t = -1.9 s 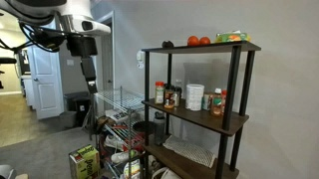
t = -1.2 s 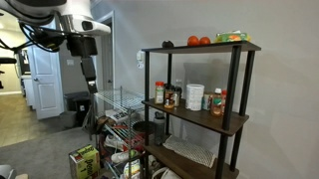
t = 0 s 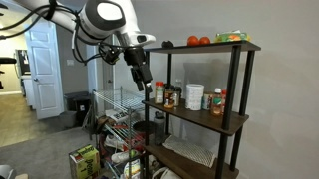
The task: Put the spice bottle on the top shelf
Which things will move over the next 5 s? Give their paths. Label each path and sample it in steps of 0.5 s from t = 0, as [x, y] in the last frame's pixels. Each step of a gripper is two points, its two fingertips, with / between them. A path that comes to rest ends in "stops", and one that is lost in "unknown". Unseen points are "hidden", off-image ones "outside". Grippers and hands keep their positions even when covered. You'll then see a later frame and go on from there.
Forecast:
gripper: [150, 93]/[142, 91] [156, 96]/[149, 93] [158, 97]/[151, 95] [158, 97]/[150, 94] [158, 97]/[150, 94] [154, 101]/[145, 98] [148, 103]/[138, 100] [147, 103]/[137, 101] [146, 104]/[136, 102] [145, 105]/[138, 101] [153, 101]/[146, 96]

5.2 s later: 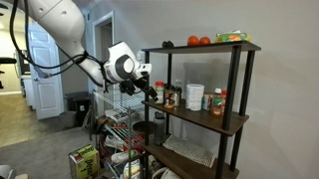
orange spice bottle with black cap: [169, 97] [169, 97] [169, 97] [169, 97] [169, 97] [169, 97] [169, 97] [169, 97] [169, 96] [162, 91] [157, 85]
gripper: [157, 100]/[149, 96] [159, 100]/[151, 96] [159, 100]/[151, 95] [165, 94]/[156, 90] [172, 94]/[163, 90] [173, 95]/[164, 91] [174, 96]/[164, 92] [175, 95]/[167, 92] [173, 95]/[168, 93] [166, 88]/[161, 86] [161, 84]/[155, 81]

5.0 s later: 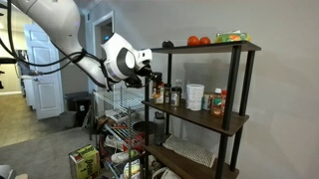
orange spice bottle with black cap: [157, 85] [152, 84] [146, 84] [145, 81] [140, 70] [137, 59] [140, 45] [142, 32] [150, 31] [158, 31] [162, 33]
gripper: [161, 84]/[155, 81] [156, 81]/[151, 78] [151, 82]/[145, 79] [151, 82]/[145, 79] [149, 75]/[143, 73] [140, 57]/[134, 57] [144, 41]/[138, 42] [146, 26]/[140, 28] [156, 24]/[150, 26] [163, 28]/[157, 29] [167, 31]/[162, 32]

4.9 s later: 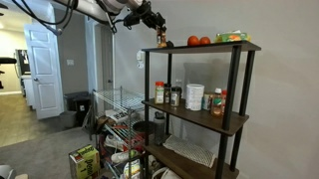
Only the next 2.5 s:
orange spice bottle with black cap: [161, 33] [165, 34] [168, 34] stops
gripper: [166, 30]/[160, 31] [170, 31]/[165, 32] [173, 32]/[168, 32] [175, 32]/[168, 32] [174, 31]/[166, 32] [168, 31]/[160, 33]

